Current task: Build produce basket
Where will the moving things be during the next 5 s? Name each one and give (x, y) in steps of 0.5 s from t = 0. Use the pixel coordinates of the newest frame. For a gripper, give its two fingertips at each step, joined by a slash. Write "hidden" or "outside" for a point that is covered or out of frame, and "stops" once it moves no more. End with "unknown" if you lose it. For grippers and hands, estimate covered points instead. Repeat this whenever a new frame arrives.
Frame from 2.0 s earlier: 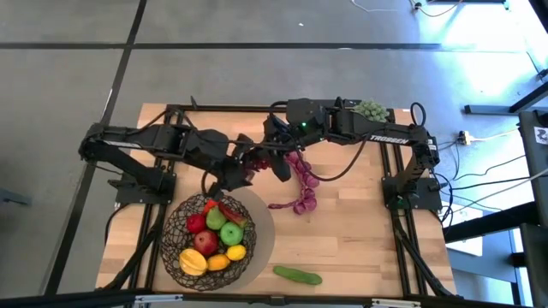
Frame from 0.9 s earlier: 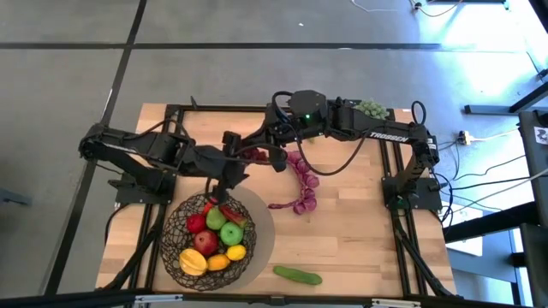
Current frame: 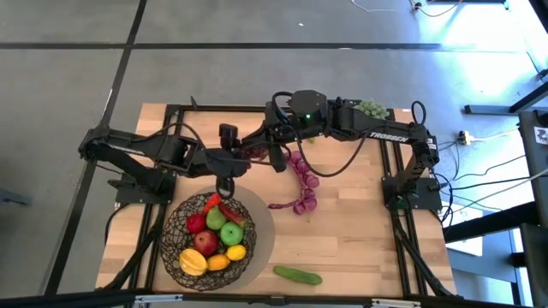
dark red grape bunch: (252, 154) (252, 155) (251, 156) (250, 157) (249, 157) (230, 167) (252, 181) (241, 194) (244, 217) (251, 229) (244, 237)
robot's left gripper: (250, 146)/(249, 158) (252, 153)/(249, 166) (253, 154)/(251, 165) (253, 157)/(253, 159) (254, 160)/(254, 160) (251, 162)/(251, 162) (244, 171)/(244, 171) (238, 183)/(238, 183) (240, 203)/(240, 203) (248, 219)/(248, 219) (242, 226)/(242, 226)
robot's right gripper: (242, 143)/(242, 143) (242, 143)/(242, 143) (242, 142)/(242, 142) (242, 142)/(242, 142) (242, 143)/(242, 142) (243, 145)/(242, 137) (262, 132)/(262, 125) (279, 130)/(279, 122) (288, 151)/(285, 143) (298, 164)/(293, 157) (301, 174)/(296, 167)

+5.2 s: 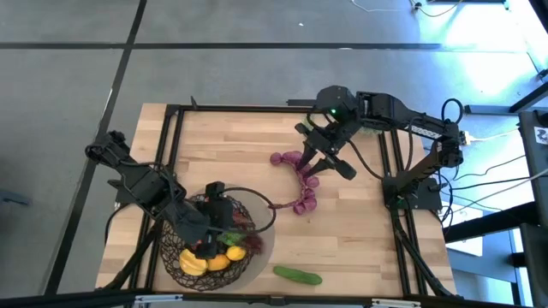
dark red grape bunch: (241, 240) (219, 242) (222, 242) (222, 243) (217, 243) (212, 244) (216, 246) hidden (222, 246) (227, 247) (232, 249)
robot's left gripper: (237, 226)/(237, 226) (231, 232)/(231, 232) (230, 232)/(230, 232) (227, 234)/(227, 234) (222, 236)/(222, 236) (220, 238)/(220, 238) (224, 237)/(224, 237) (225, 237)/(225, 237) (228, 232)/(228, 235) (225, 230)/(225, 237) (222, 197)/(223, 203)
robot's right gripper: (303, 179)/(297, 173) (306, 184)/(300, 178) (306, 184)/(300, 178) (306, 183)/(300, 178) (306, 183)/(300, 178) (306, 184)/(300, 178) (306, 184)/(300, 178) (306, 184)/(300, 178) (306, 184)/(300, 178) (306, 184)/(300, 178) (316, 180)/(311, 174)

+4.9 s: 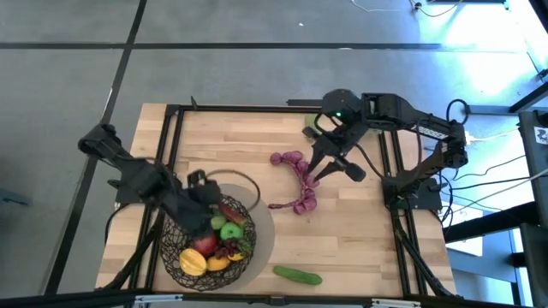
robot's left gripper: (222, 206)/(222, 212) (222, 171)/(224, 176) (208, 165)/(210, 170) (201, 159)/(202, 165) (199, 164)/(200, 170) (196, 176)/(196, 181) (196, 176)/(196, 182) (196, 176)/(196, 182) (196, 181)/(195, 187) (196, 185)/(195, 191) (195, 187)/(194, 193)
robot's right gripper: (313, 182)/(307, 176) (317, 177)/(313, 171) (304, 190)/(302, 184) (299, 220)/(298, 214) (290, 243)/(291, 238) (294, 257)/(295, 248) (296, 264)/(296, 253) (297, 276)/(296, 265) (294, 285)/(294, 274) stops

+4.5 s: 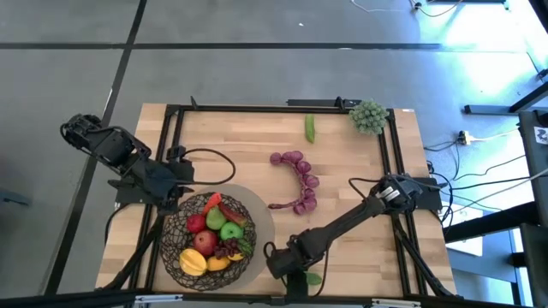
dark green cucumber: (297, 275) (297, 275) (297, 275) (290, 269) (285, 257) (280, 240) (252, 228) (216, 225) (189, 225) (185, 224) (181, 229)
robot's left gripper: (196, 185)/(195, 191) (195, 187)/(194, 193) (195, 187)/(194, 193) (195, 187)/(194, 193) (194, 189)/(193, 195) (194, 189)/(193, 195) (193, 190)/(192, 196) (185, 191)/(183, 196) (176, 182)/(174, 187) stops
robot's right gripper: (294, 279)/(294, 269) (294, 281)/(294, 271) (292, 275)/(292, 274) (282, 270)/(282, 269) (284, 256)/(284, 255) (278, 237)/(279, 236) (252, 225)/(252, 224) (225, 214)/(225, 213) (190, 220)/(190, 220) (188, 220)/(188, 220) (208, 206)/(208, 206)

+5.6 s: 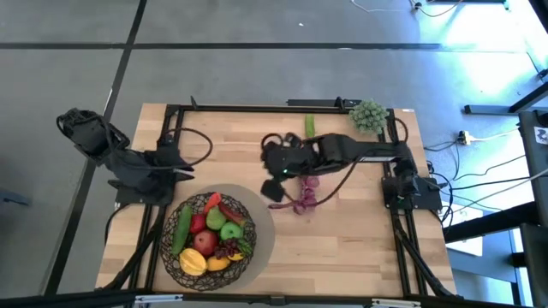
light green gourd: (310, 128) (310, 128) (310, 128) (310, 128) (310, 128) (310, 128) (310, 128) (309, 127) (308, 127) (293, 133) (268, 144)
robot's left gripper: (195, 172)/(195, 178) (219, 153)/(221, 158) (219, 133)/(222, 138) (215, 120)/(218, 125) (213, 115)/(217, 119) (211, 112)/(215, 115) (210, 111)/(214, 114) (210, 111)/(214, 114) (210, 111)/(214, 115) (210, 119)/(213, 123) (223, 131)/(222, 136)
robot's right gripper: (264, 167)/(264, 167) (299, 132)/(299, 132) (309, 108)/(312, 106) (304, 111)/(314, 109) (303, 124)/(313, 122) (306, 126)/(315, 124) (303, 126)/(312, 123) (306, 127)/(310, 125) (303, 128)/(307, 126) (291, 132)/(295, 129) (266, 148)/(267, 143)

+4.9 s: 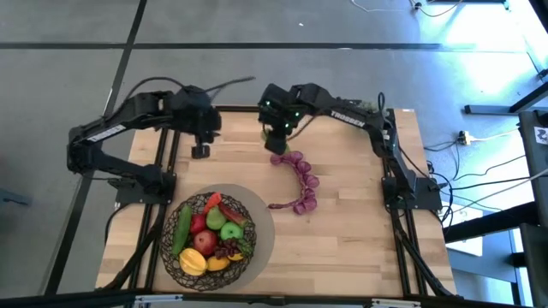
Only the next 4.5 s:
light green gourd: (274, 141) (243, 156) (215, 174) (203, 203) (199, 212) (201, 215) (203, 215) (203, 213) stops
robot's left gripper: (219, 128)/(220, 133) (217, 137)/(217, 143) (194, 138)/(194, 143) (191, 149)/(190, 155) (189, 153)/(188, 159) (189, 153)/(188, 159) (189, 153)/(188, 159) (189, 153)/(188, 159) (188, 154)/(186, 160) (186, 157)/(184, 163)
robot's right gripper: (269, 144)/(271, 139) (237, 156)/(238, 150) (207, 179)/(205, 172) (196, 206)/(195, 199) (194, 219)/(193, 212) (199, 223)/(198, 216) (198, 223)/(197, 212) (191, 220)/(189, 205) (190, 209)/(188, 192) (239, 197)/(239, 179)

